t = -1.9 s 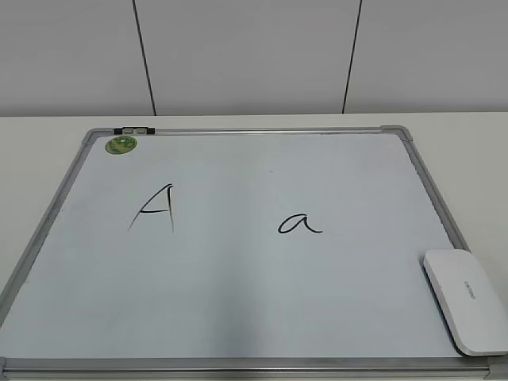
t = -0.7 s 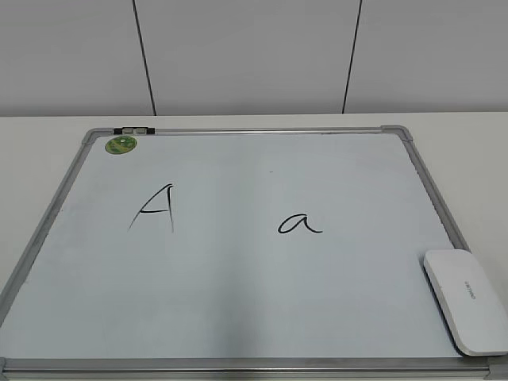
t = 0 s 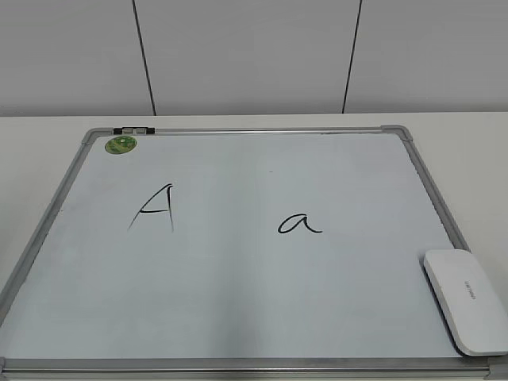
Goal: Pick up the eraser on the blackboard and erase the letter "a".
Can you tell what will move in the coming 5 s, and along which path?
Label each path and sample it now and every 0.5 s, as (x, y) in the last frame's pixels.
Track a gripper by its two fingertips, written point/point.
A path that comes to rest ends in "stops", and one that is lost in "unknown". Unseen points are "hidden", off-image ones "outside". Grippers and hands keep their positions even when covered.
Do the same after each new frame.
left gripper: outside (2, 182)/(0, 178) (52, 195)/(6, 194) (54, 205)/(15, 206) (54, 209)/(21, 212) (54, 213)/(26, 217) (54, 217)/(31, 221) (53, 218)/(38, 221) (52, 218)/(44, 221) stops

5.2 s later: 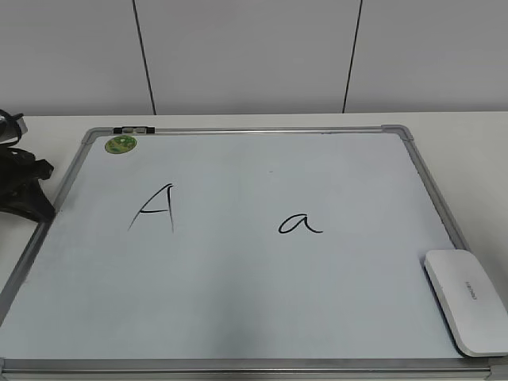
white board eraser: (468, 302) (468, 302) (468, 302) (468, 302) (468, 302) (475, 286) (444, 233) (398, 229) (351, 225) (316, 229) (291, 238)
right gripper: outside outside (448, 299)/(506, 294) (442, 309)/(505, 302) (441, 312)/(505, 305) (447, 295)/(506, 285) (415, 246)/(479, 230) (372, 240)/(427, 223) (328, 233)/(375, 216) (296, 238)/(337, 216) (270, 250)/(308, 221)

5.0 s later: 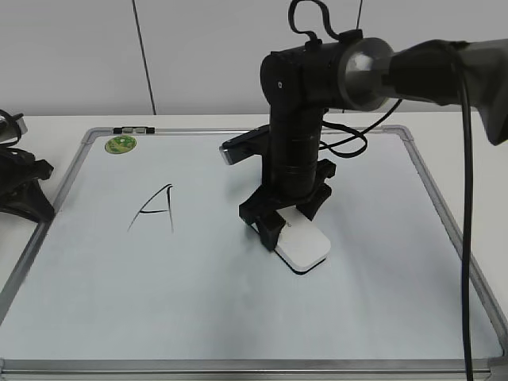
white board eraser: (291, 238) (289, 238) (292, 233) (336, 209) (348, 137) (381, 152) (419, 183) (441, 204) (428, 199) stops
left gripper: (52, 218)/(43, 221) (52, 218)/(43, 221) (52, 218)/(43, 221) (52, 218)/(43, 221) (52, 218)/(43, 221) (52, 218)/(43, 221) (52, 218)/(43, 221) (52, 218)/(43, 221) (52, 218)/(42, 222) (57, 217)/(36, 223) (62, 216)/(31, 224)
right gripper: (270, 250)/(308, 221) (269, 250)/(307, 221) (271, 244)/(311, 217) (316, 218)/(358, 196) (326, 145)/(373, 123) (358, 159)/(407, 143) (394, 189)/(445, 179) (416, 208)/(468, 204) (405, 200)/(454, 196) (406, 175)/(455, 171) (407, 149)/(455, 146)

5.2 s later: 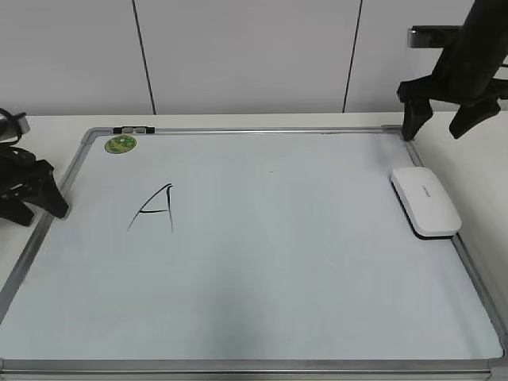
left gripper: (63, 216)/(29, 224) (33, 141)/(12, 149) (10, 83)/(0, 91) outside outside outside outside outside outside outside outside
right gripper: (407, 141)/(456, 138) (428, 61)/(476, 61) (444, 0)/(492, 2) outside outside outside outside outside outside outside outside

